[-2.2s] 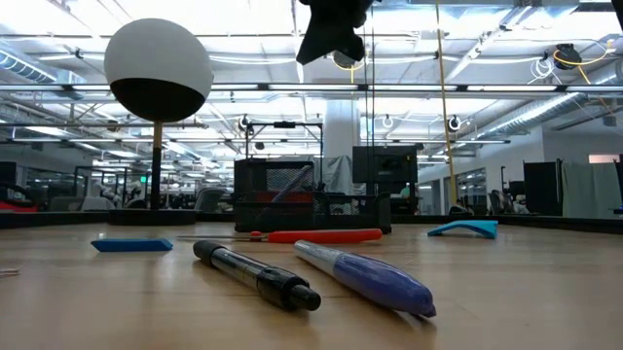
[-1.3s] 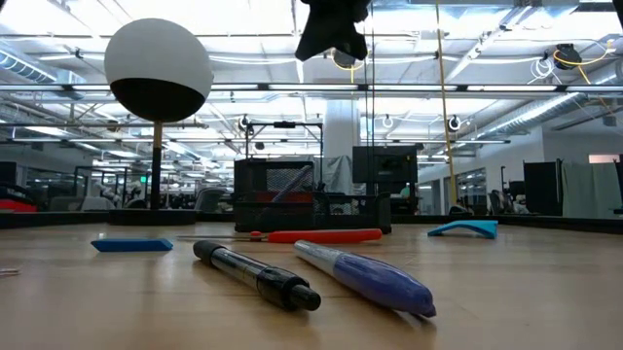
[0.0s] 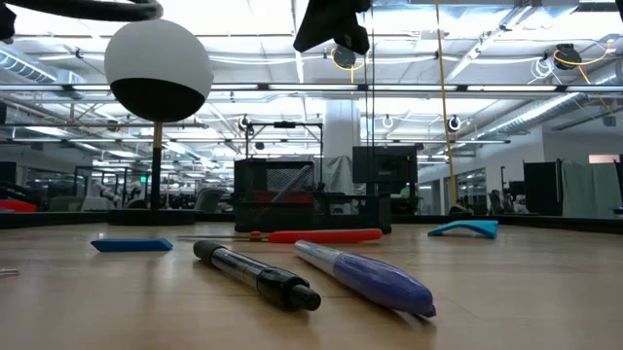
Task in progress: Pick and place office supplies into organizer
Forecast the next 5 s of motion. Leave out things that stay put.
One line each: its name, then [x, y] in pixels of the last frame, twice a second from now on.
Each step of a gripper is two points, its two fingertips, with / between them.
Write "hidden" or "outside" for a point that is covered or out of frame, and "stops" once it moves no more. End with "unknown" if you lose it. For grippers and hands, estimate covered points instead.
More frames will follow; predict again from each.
orange highlighter: hidden hidden [2, 256] [1, 254] [0, 228] [25, 143] [114, 129] [274, 261] [291, 260] stops
black pen: [257, 275] [257, 275] [257, 275] [257, 275] [257, 275] [257, 275] [240, 277] [199, 283] [186, 289] stops
robot's left gripper: outside outside outside outside outside outside [24, 43]/[23, 41] outside [58, 26]/[58, 24] [97, 45]/[94, 41] [156, 57]/[155, 55]
robot's right gripper: [297, 50]/[297, 50] [297, 50]/[297, 50] [289, 44]/[289, 44] [289, 44]/[289, 44] [288, 44]/[288, 44] [279, 40]/[279, 40] [256, 0]/[256, 0] outside outside outside [325, 6]/[326, 6]

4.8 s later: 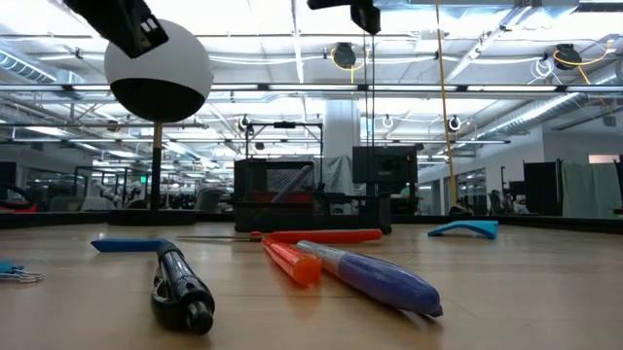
robot's left gripper: [140, 56]/[138, 53] [176, 38]/[176, 35] [181, 25]/[182, 23] stops
robot's right gripper: [311, 6]/[312, 7] [336, 4]/[336, 5] [343, 39]/[342, 39] [306, 71]/[305, 71] [306, 74]/[306, 74] [302, 83]/[302, 83] [286, 125]/[285, 125] [254, 152]/[253, 152] [261, 165]/[236, 161] [247, 153]/[257, 166] [225, 162]/[250, 171]

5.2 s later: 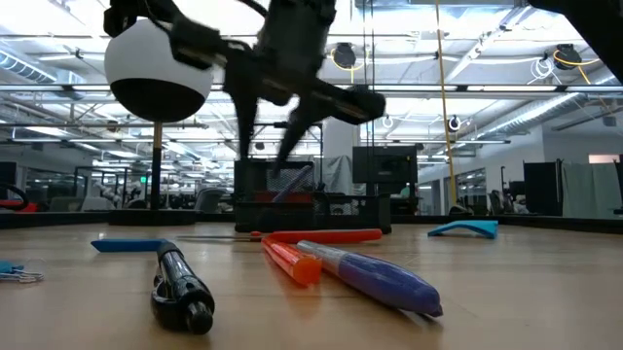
orange highlighter: [293, 261] [293, 262] [292, 263] [295, 264] [308, 262] [325, 259] [338, 259] [366, 257] [368, 257] [361, 253] [345, 232]
purple and gray marker: [374, 278] [374, 278] [374, 278] [374, 278] [409, 276] [457, 273] stops
robot's right gripper: [251, 175]/[276, 182] [261, 204]/[283, 208] [259, 243]/[279, 246] [292, 267]/[312, 268] [284, 267]/[289, 267] [281, 267]/[296, 268] [323, 270]/[330, 269] [341, 269]/[350, 267] [347, 274]/[353, 273] [325, 252]/[330, 252] [309, 241]/[314, 242]

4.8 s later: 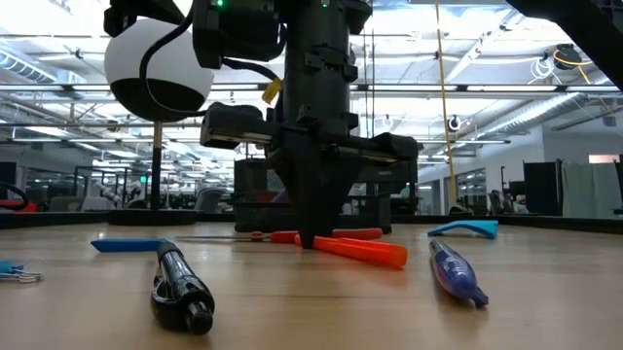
orange highlighter: [354, 250] [330, 206] [297, 152] [279, 93] [270, 41] [269, 8] hidden hidden hidden hidden hidden
robot's left gripper: [185, 24]/[186, 22] [185, 24]/[186, 22] [185, 24]/[186, 21] [185, 24]/[186, 21] outside outside outside outside outside outside outside
robot's right gripper: [319, 247]/[324, 247] [295, 203]/[300, 204] [266, 148]/[270, 149] [246, 79]/[249, 82] [255, 29]/[257, 31] outside outside outside outside outside outside

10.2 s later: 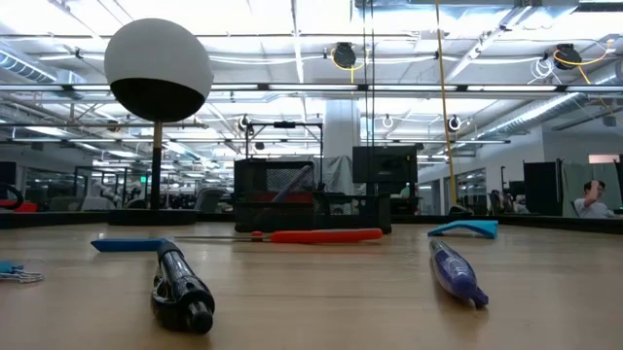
orange highlighter: hidden hidden [263, 0] [265, 3] [268, 12] [276, 42] [287, 73] [280, 105] [278, 131] [272, 176] [273, 189]
robot's right gripper: outside outside outside [253, 5]/[255, 7] [257, 20]/[259, 22] [265, 58]/[267, 59] [280, 91]/[281, 93] [269, 124]/[271, 125] [268, 134]/[270, 136] [266, 137]/[274, 142] [269, 107]/[277, 113]

